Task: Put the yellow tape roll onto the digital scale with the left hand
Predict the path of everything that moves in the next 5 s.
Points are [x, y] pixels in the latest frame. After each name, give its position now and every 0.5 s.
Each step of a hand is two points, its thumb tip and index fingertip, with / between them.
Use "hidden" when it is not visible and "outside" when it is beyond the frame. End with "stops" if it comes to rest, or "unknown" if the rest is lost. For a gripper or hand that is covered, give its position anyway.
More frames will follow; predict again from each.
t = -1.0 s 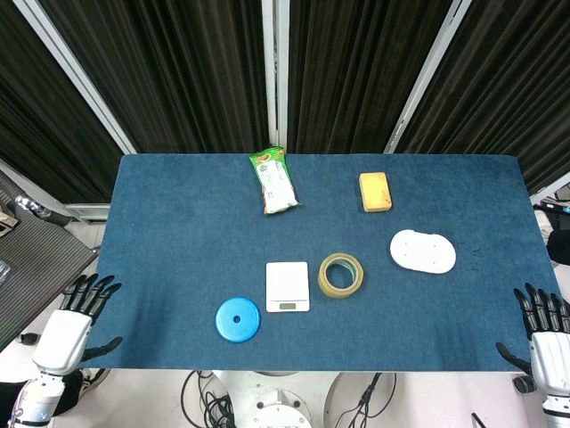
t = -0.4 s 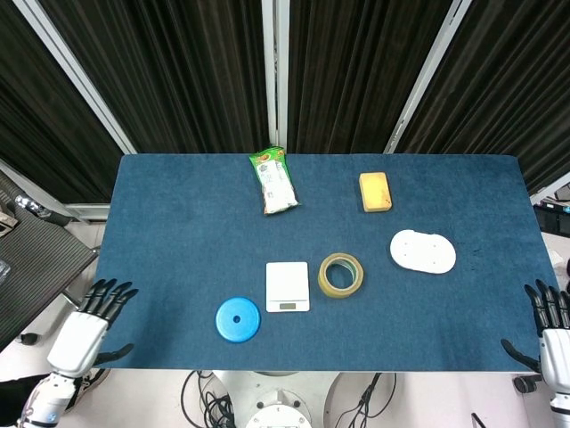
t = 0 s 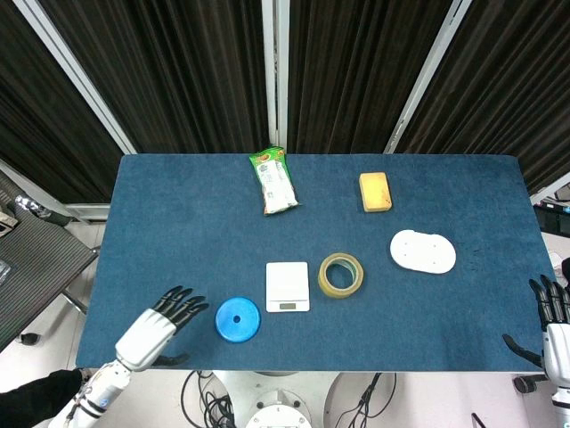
left robot hand: [189, 356]/[209, 305] [239, 357]/[253, 304] [259, 353]/[271, 303] [264, 349]/[275, 301] [265, 349]/[276, 301] [265, 352]/[277, 304] [266, 347]/[279, 299] [268, 325]/[287, 275] [303, 320]/[329, 268] [324, 307]/[348, 254] [332, 305]/[354, 253]
right robot hand: [503, 335]/[530, 280] [503, 332]/[530, 276] [505, 330]/[531, 275] [504, 331]/[530, 275] [506, 331]/[533, 276] [504, 332]/[530, 276] [503, 332]/[530, 276] [508, 330]/[537, 276] [517, 333]/[553, 279] stops

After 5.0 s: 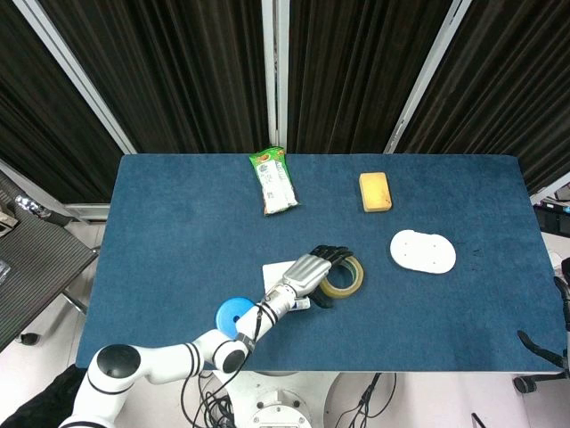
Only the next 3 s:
yellow tape roll: [340, 276] [340, 276] [340, 272] [295, 281] [288, 277] stops
left robot hand: [332, 305]/[354, 253] [335, 300]/[354, 259] [334, 295]/[352, 256] [292, 306]/[305, 267] [285, 300]/[295, 260] [262, 296]/[278, 246] [231, 289]/[244, 235]
right robot hand: [518, 331]/[555, 277] [517, 332]/[553, 277] [515, 332]/[548, 277] [507, 330]/[536, 276] stops

